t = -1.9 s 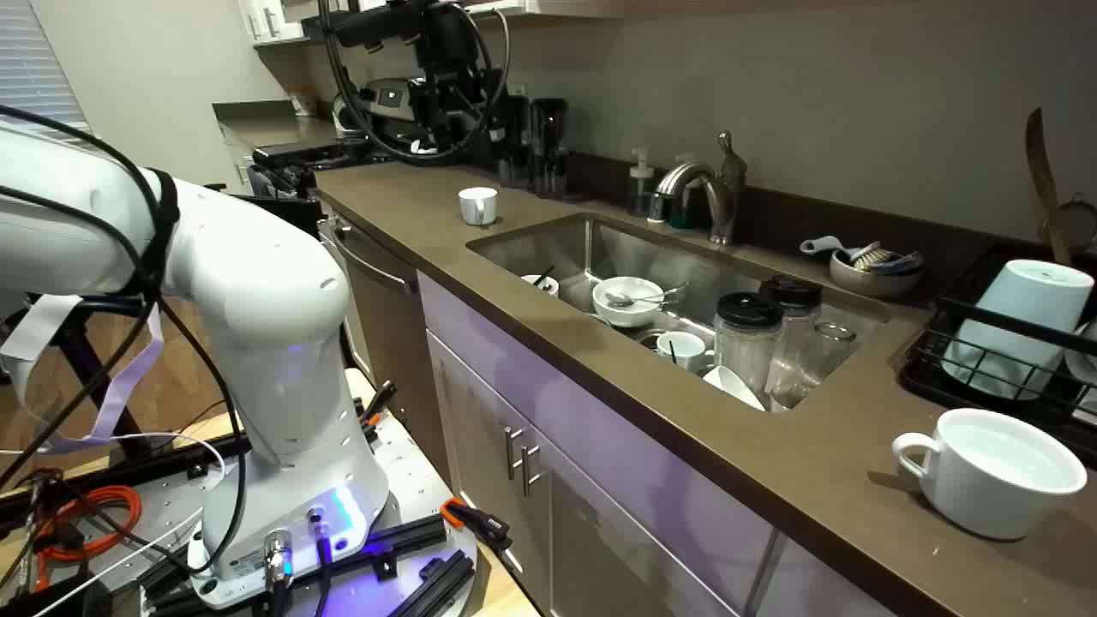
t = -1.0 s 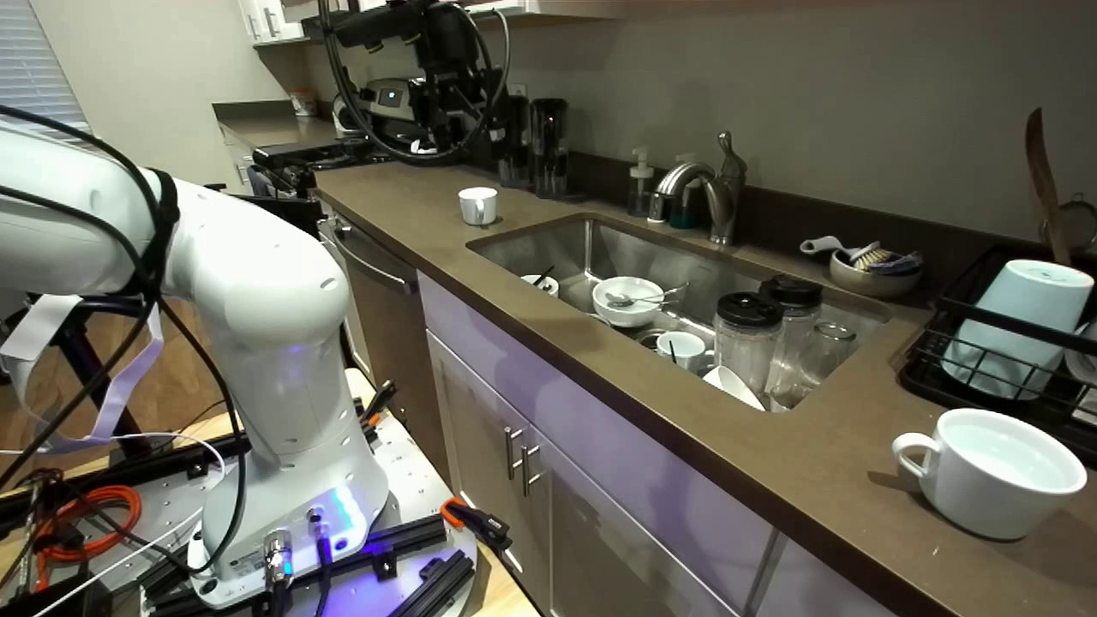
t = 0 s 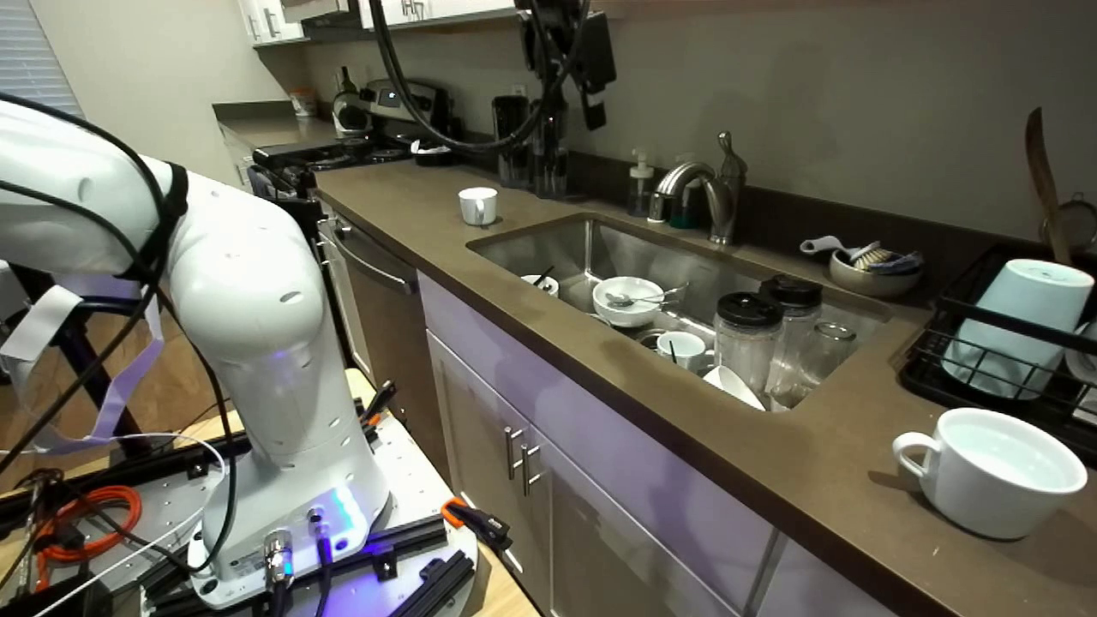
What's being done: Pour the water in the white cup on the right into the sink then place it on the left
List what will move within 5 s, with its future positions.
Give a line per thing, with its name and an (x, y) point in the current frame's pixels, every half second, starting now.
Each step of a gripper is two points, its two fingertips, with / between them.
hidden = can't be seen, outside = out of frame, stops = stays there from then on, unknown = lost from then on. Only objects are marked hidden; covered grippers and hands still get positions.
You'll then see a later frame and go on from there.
gripper: (596, 128)/(560, 113) (698, 165)/(673, 137) (749, 215)/(748, 174) (780, 254)/(792, 208) (847, 258)/(829, 215) (859, 254)/(836, 212) (866, 304)/(844, 256) (881, 389)/(863, 331) (888, 433)/(872, 373) (930, 477)/(899, 412) (957, 485)/(920, 417)

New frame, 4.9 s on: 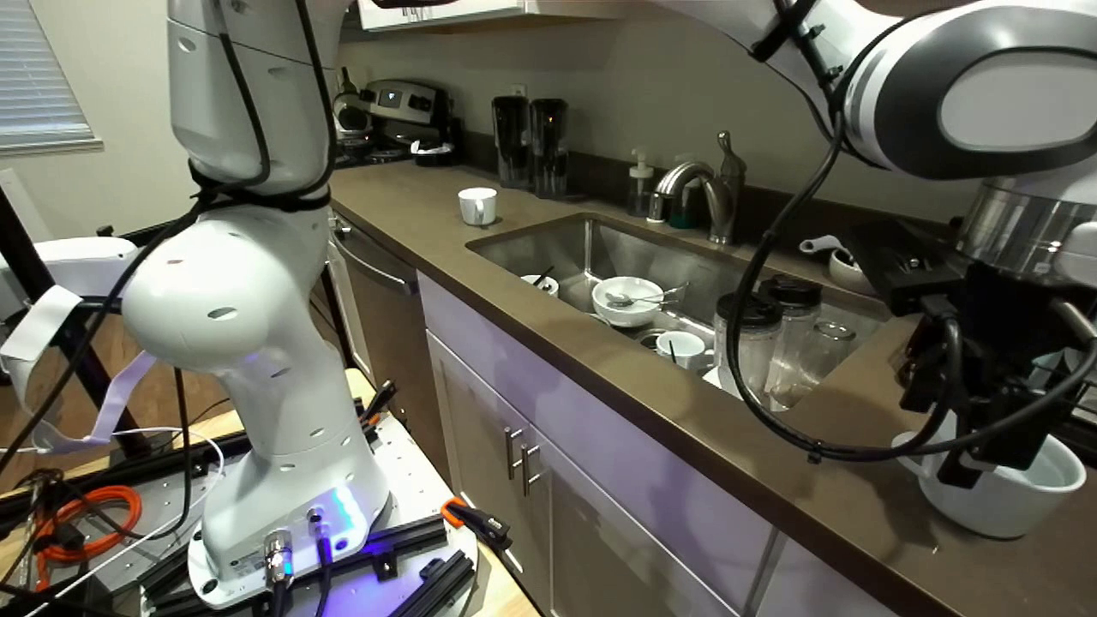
large white cup: (999, 471) (999, 471) (999, 471) (1014, 474) (1026, 475) (1030, 474) (1033, 474) (1035, 473) (1040, 474) (1045, 475) (1048, 478)
gripper: (953, 484)/(916, 416) (959, 489)/(922, 420) (941, 496)/(907, 428) (952, 518)/(917, 449) (944, 509)/(923, 468) (940, 503)/(925, 474) (933, 490)/(929, 483) (950, 501)/(935, 473) (986, 511)/(949, 451) (976, 500)/(957, 470) (971, 491)/(963, 479)

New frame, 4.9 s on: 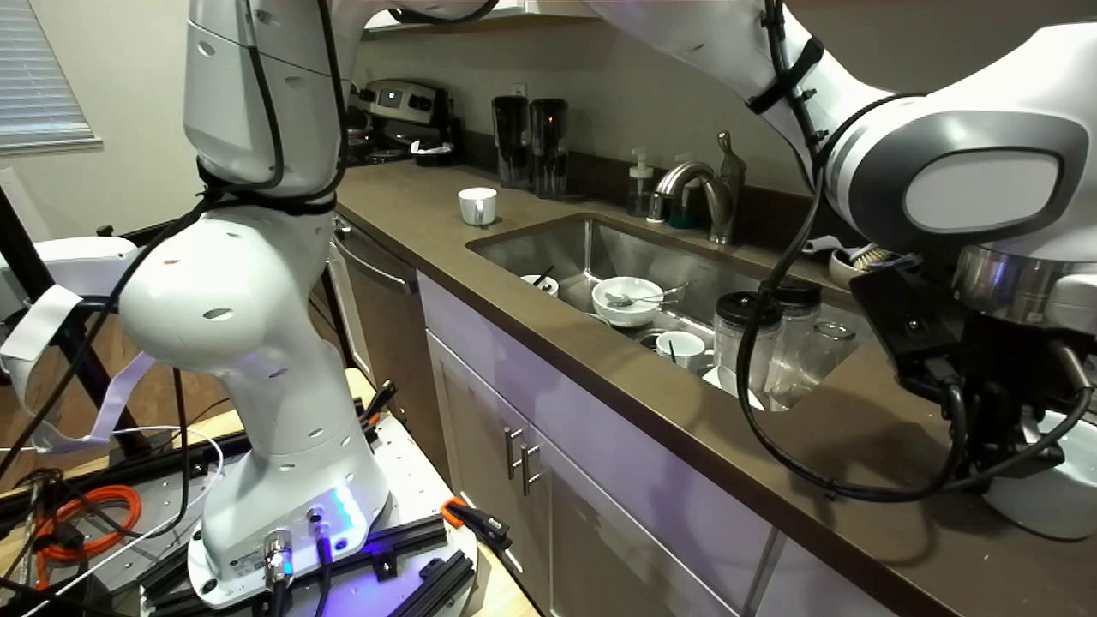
large white cup: (1049, 476) (1040, 487) (1027, 488) (1000, 476) (951, 448) (902, 421) (849, 389) (801, 358) (775, 334) (756, 318) (746, 313)
gripper: (971, 491)/(963, 479) (970, 501)/(963, 489) (928, 510)/(922, 497) (937, 497)/(928, 484) (904, 467)/(896, 455) (839, 449)/(833, 439) (784, 418)/(778, 409) (749, 388)/(743, 381) (729, 363)/(722, 357) (717, 339)/(709, 335) (711, 343)/(704, 339)

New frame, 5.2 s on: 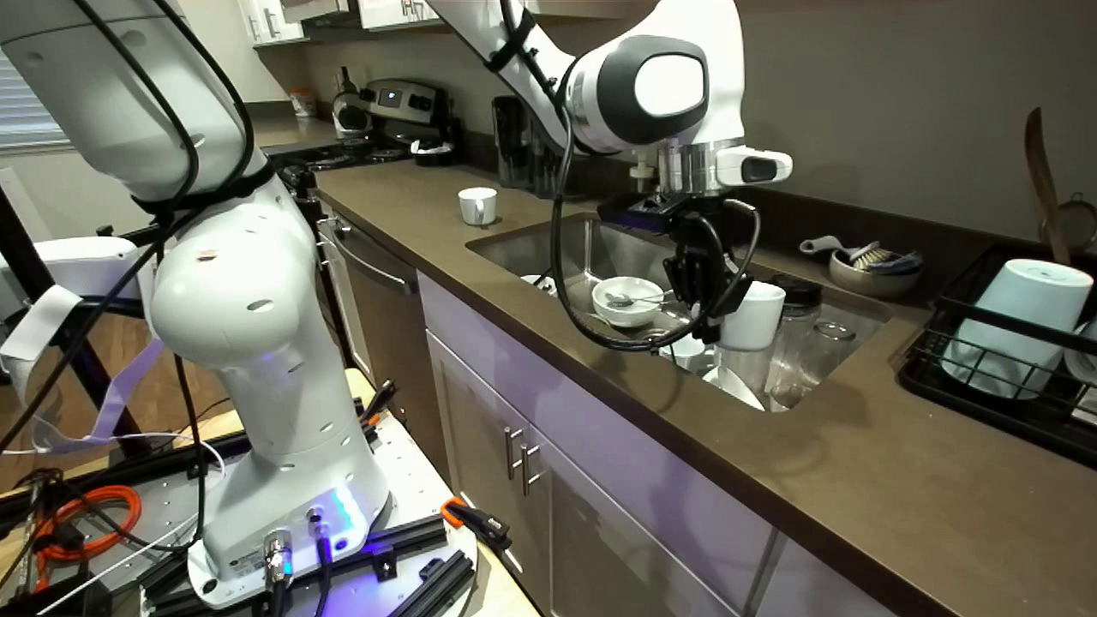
large white cup: (746, 314) (733, 318) (703, 300) (694, 285) (698, 277) (689, 285) (675, 280) (664, 268) (668, 249) (672, 235) (638, 235)
gripper: (711, 343)/(704, 339) (701, 346)/(694, 342) (676, 325)/(669, 324) (669, 305)/(662, 305) (678, 294)/(670, 295) (682, 301)/(673, 303) (675, 290)/(666, 294) (658, 267)/(649, 272) (670, 235)/(662, 243) (686, 215)/(679, 223) (631, 211)/(625, 219)

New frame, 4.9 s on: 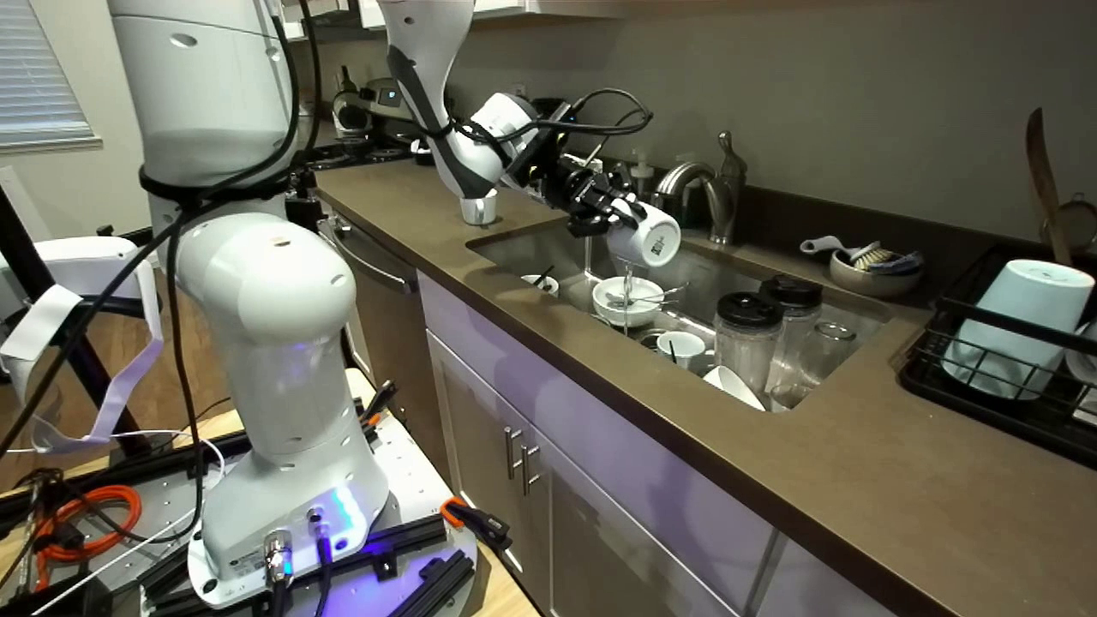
large white cup: (643, 235) (627, 236) (626, 236) (625, 238) (620, 239) (605, 238) (589, 236) (574, 231) (561, 228) stops
gripper: (645, 212)/(639, 220) (626, 211)/(620, 219) (626, 211)/(620, 219) (626, 211)/(620, 219) (625, 218)/(620, 226) (615, 223)/(610, 231) (594, 230)/(588, 237) (582, 224)/(577, 230) (571, 226)/(565, 232) stops

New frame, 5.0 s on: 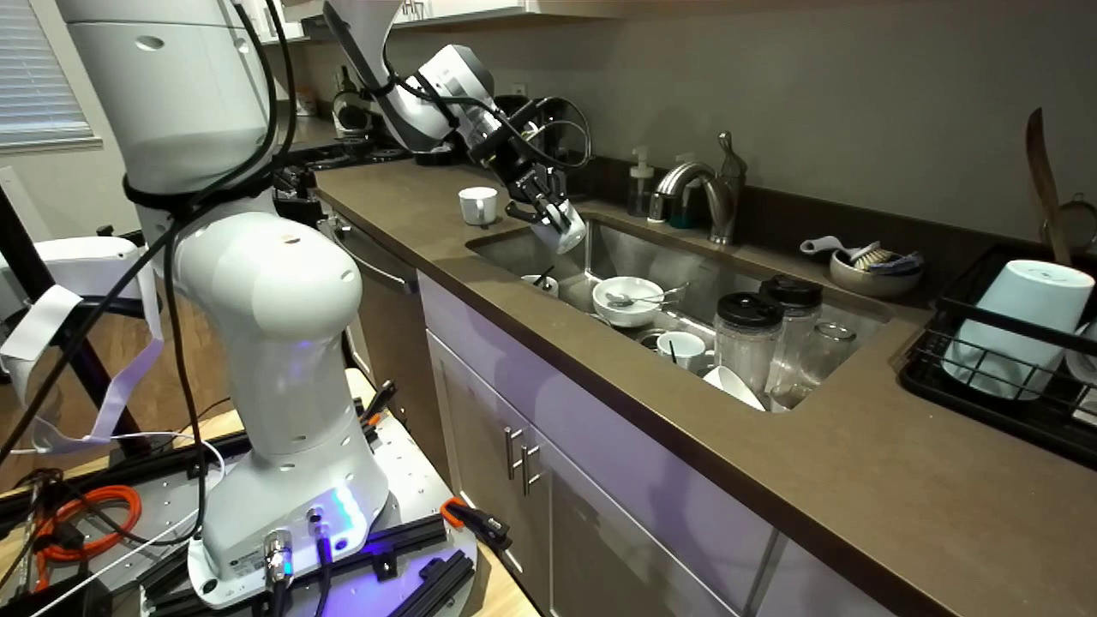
large white cup: (559, 226) (556, 228) (546, 227) (534, 214) (521, 200) (515, 198) (513, 203) (507, 205) stops
gripper: (570, 225)/(564, 230) (570, 227)/(564, 232) (560, 233)/(554, 237) (549, 220)/(543, 223) (535, 201)/(529, 205) (534, 201)/(529, 204) (530, 210)/(524, 213) (521, 213)/(515, 216) stops

